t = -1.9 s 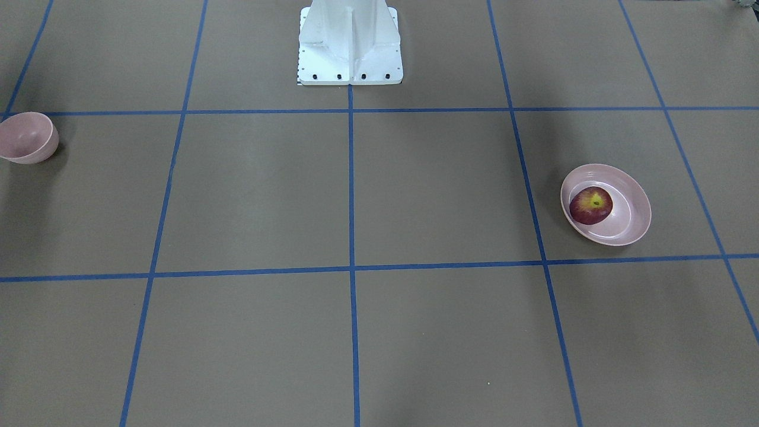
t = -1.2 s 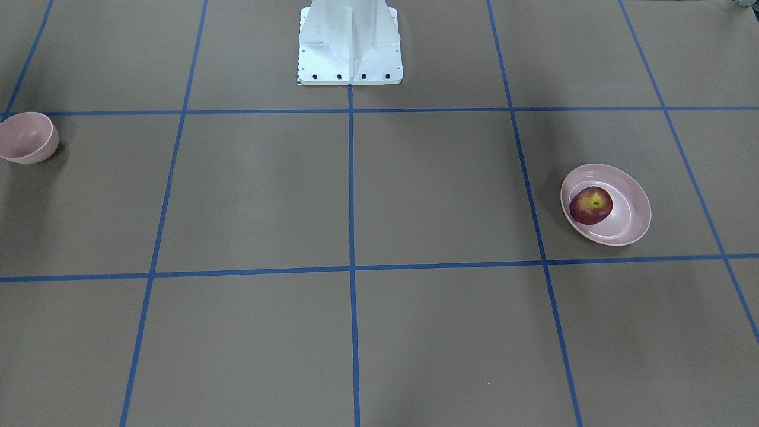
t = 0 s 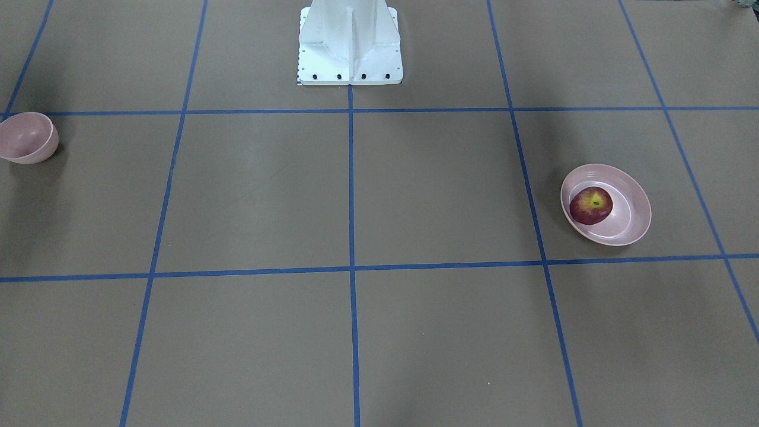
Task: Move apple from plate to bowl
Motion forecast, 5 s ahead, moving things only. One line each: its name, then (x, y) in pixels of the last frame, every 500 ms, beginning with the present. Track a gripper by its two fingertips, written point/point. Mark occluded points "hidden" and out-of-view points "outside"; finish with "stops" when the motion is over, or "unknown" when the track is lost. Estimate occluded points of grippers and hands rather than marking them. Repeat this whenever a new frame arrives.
small pink bowl: (27, 138) (27, 138) (27, 138) (27, 138) (27, 138) (27, 138) (34, 135) (47, 129) (52, 132) (52, 141) (66, 149)
robot's left gripper: outside outside outside outside outside/(751, 170) outside/(721, 175) (739, 180)/(700, 180) (691, 194)/(651, 197) (632, 199)/(594, 204) (614, 201)/(576, 206) (613, 202)/(576, 207)
robot's right gripper: outside outside outside outside (4, 136)/outside (9, 139)/outside (11, 150)/(5, 152) (29, 144)/(27, 144) (31, 139)/(30, 140) (34, 150)/(32, 150) (44, 155)/(43, 155)

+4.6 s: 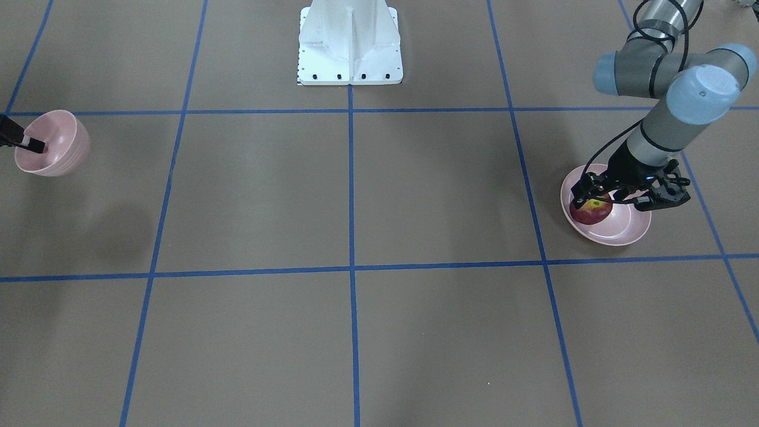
small pink bowl: (52, 144) (71, 151) (89, 158) (125, 167) (175, 177) (226, 191) (277, 209) (328, 227) (349, 235) stops
red apple: (591, 205) (591, 205) (591, 205) (594, 197) (601, 181) (597, 175) (576, 187) (554, 199) (545, 204) (532, 207) (489, 213)
robot's left gripper: (614, 201)/(576, 206) (613, 203)/(575, 208) (609, 202)/(571, 207) (606, 199)/(574, 205) (621, 172)/(588, 177) (616, 169)/(581, 173) (587, 188)/(551, 193) (565, 195)/(529, 201) (560, 197)/(524, 203) (555, 199)/(519, 204) (502, 206)/(465, 213)
robot's right gripper: (36, 151)/(34, 151) (45, 156)/(44, 156) (67, 163)/(66, 163) (93, 169)/(92, 169) (128, 175)/(127, 175) (226, 196)/(224, 196) (288, 230)/(286, 230) (313, 241)/(311, 241) (326, 240)/(324, 240) (336, 240)/(316, 243) (325, 249)/(281, 253)

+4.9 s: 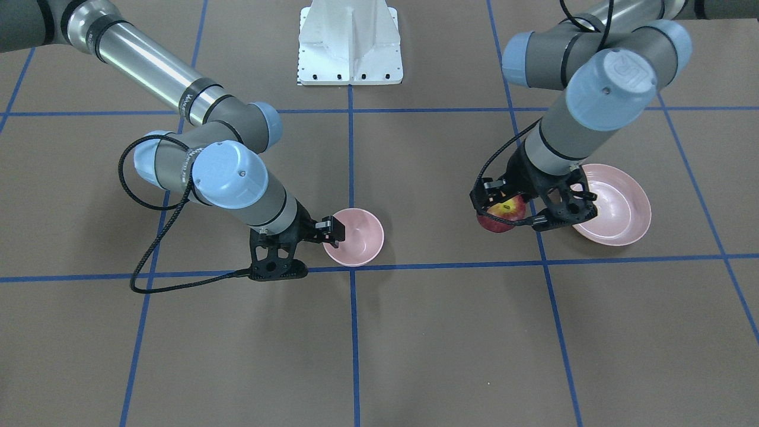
red apple: (500, 211) (435, 223) (374, 234) (361, 237) (351, 240) stops
robot's left gripper: (515, 204)/(479, 211) (433, 223)/(395, 231) (391, 225)/(354, 232) (375, 227)/(338, 234) (368, 234)/(333, 241) (375, 231)/(332, 239) (425, 225)/(379, 230) (575, 222)/(526, 221) outside/(716, 214) outside outside
robot's right gripper: (332, 247)/(290, 251) (269, 257)/(222, 259) (195, 242)/(143, 244) (169, 241)/(117, 242) (160, 237)/(107, 239) (157, 235)/(103, 237) (129, 231)/(74, 231) (72, 231)/(15, 229) outside outside outside

